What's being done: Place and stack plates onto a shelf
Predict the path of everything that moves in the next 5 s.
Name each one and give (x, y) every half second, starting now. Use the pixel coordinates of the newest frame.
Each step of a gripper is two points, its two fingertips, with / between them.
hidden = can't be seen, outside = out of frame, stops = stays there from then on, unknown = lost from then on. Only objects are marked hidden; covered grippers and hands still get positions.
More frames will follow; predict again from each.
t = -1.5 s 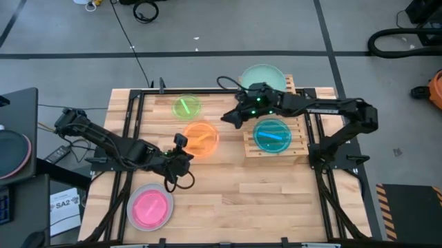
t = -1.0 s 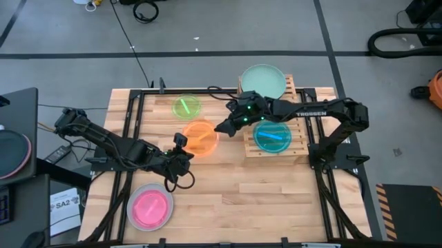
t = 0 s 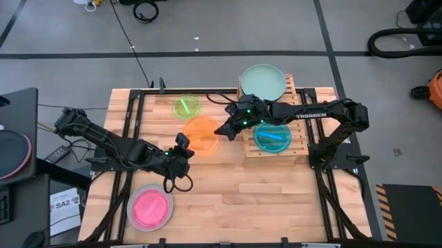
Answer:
translucent orange plate: (202, 135) (200, 124) (199, 114) (205, 96) (229, 79) (258, 78) (265, 97) (261, 125) (267, 141) (271, 137) (275, 129)
robot's left gripper: (195, 152)/(194, 154) (195, 151)/(194, 155) (195, 155)/(193, 161) (195, 159)/(193, 165) stops
robot's right gripper: (214, 133)/(215, 132) (214, 131)/(214, 131) (213, 119)/(213, 118) (218, 95)/(219, 95) (244, 79)/(244, 79) (276, 81)/(276, 81) (285, 101)/(285, 101) (276, 123)/(276, 123) (279, 140)/(279, 140) (291, 129)/(291, 129) (292, 124)/(292, 124)

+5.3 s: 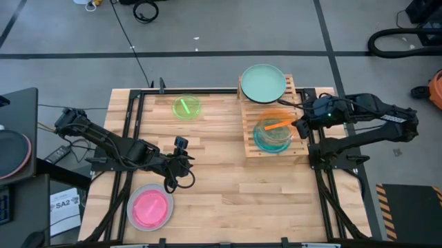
translucent orange plate: (276, 126) (273, 127) (273, 126) (274, 127) (275, 129) (274, 134) stops
robot's left gripper: (195, 159)/(193, 165) (195, 159)/(193, 165) (195, 159)/(193, 165) (195, 159)/(193, 165) (195, 159)/(193, 165) (195, 159)/(193, 165) (195, 159)/(193, 165) (185, 166)/(184, 173) (166, 178)/(165, 184) (152, 186)/(152, 193) (150, 189)/(151, 196)
robot's right gripper: (292, 124)/(292, 124) (288, 125)/(289, 125) (289, 124)/(289, 124) (288, 125)/(290, 123) (289, 127)/(293, 123) (294, 128)/(301, 123) (294, 125)/(301, 120) (292, 125)/(299, 119) (292, 125)/(299, 119) (290, 124)/(296, 119) (255, 138)/(256, 129)

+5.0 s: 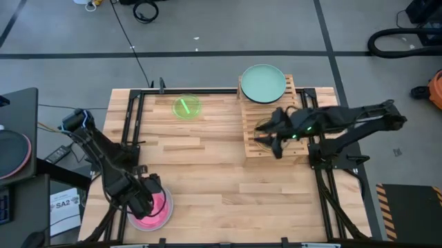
translucent pink plate: (150, 208) (150, 206) (150, 204) (150, 204) (148, 205) (150, 206) (156, 205) (162, 205) (169, 203) (176, 199) (184, 194)
gray-blue plate: (150, 207) (152, 205) (155, 203) (156, 202) (157, 201) (157, 201) (156, 201) (156, 202) (158, 201) (163, 197) (167, 194)
robot's left gripper: (150, 189)/(151, 196) (151, 188)/(151, 195) (147, 187)/(147, 193) (147, 191)/(147, 196) (149, 195)/(149, 198) (150, 196)/(150, 196) (153, 195)/(153, 195) (160, 188)/(160, 188) (170, 185)/(170, 185) (182, 181)/(182, 181) (188, 175)/(188, 175)
robot's right gripper: (255, 138)/(256, 129) (233, 156)/(235, 146) (231, 157)/(232, 147) (230, 157)/(231, 147) (230, 157)/(231, 147) (230, 157)/(231, 147) (230, 156)/(231, 147) (228, 156)/(230, 146) (224, 155)/(226, 145) stops

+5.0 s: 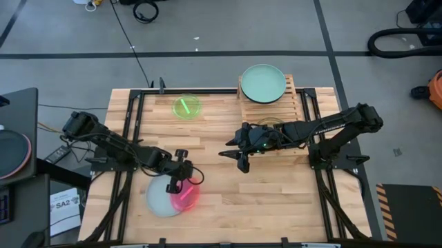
translucent pink plate: (184, 194) (193, 180) (207, 139) (213, 118) (213, 118) (213, 117) (212, 117) (214, 113) (225, 95) (238, 87) (252, 102)
robot's left gripper: (188, 175)/(188, 175) (193, 161)/(193, 161) (194, 130)/(194, 130) (196, 113)/(196, 113) (196, 113)/(196, 113) (197, 113)/(197, 113) (196, 113)/(197, 114) (196, 112)/(198, 115) (196, 112)/(200, 117) stops
robot's right gripper: (224, 155)/(226, 145) (223, 152)/(225, 142) (220, 132)/(225, 123) (221, 125)/(226, 115) (217, 115)/(222, 106) (219, 110)/(221, 106) (218, 110)/(218, 110) (218, 109)/(218, 109) (230, 94)/(230, 94) (257, 71)/(257, 71) (272, 95)/(272, 95)

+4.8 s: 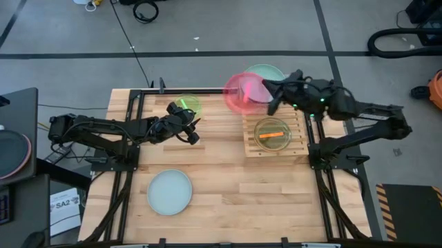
translucent pink plate: (247, 93) (260, 116) (274, 138) (275, 134) (274, 135) (270, 140) (270, 139) (270, 139) (270, 139) (272, 136) (272, 135)
robot's right gripper: (262, 80)/(262, 80) (284, 115)/(284, 115) (282, 123)/(282, 122) (282, 118)/(282, 118) (280, 120)/(280, 119) (279, 120)/(281, 119) (278, 121)/(282, 117) (272, 132)/(275, 127) (265, 141)/(267, 136) (268, 137)/(270, 132) (266, 133)/(269, 128)

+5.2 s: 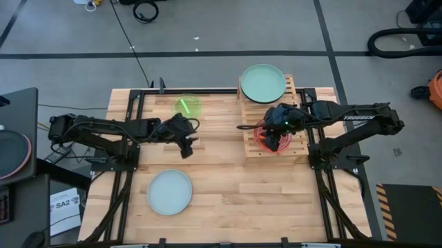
gray-blue plate: (170, 192) (170, 192) (170, 192) (170, 192) (170, 192) (170, 190) (176, 197) (195, 186) (201, 154) (205, 119) (205, 112)
robot's left gripper: (197, 131)/(199, 137) (178, 151)/(179, 157) (168, 163)/(169, 169) (168, 164)/(168, 170) (171, 166)/(171, 172) (167, 170)/(167, 175) (173, 178)/(173, 178) (188, 171)/(189, 172) (189, 120)/(190, 121) (184, 106)/(184, 107) (184, 106)/(185, 107)
robot's right gripper: (261, 135)/(263, 129) (253, 140)/(254, 134) (253, 141)/(254, 135) (253, 141)/(254, 135) (253, 141)/(254, 135) (253, 141)/(254, 135) (251, 140)/(252, 135) (250, 136)/(252, 130) (242, 124)/(245, 117) (220, 109)/(224, 102) (216, 103)/(221, 97)

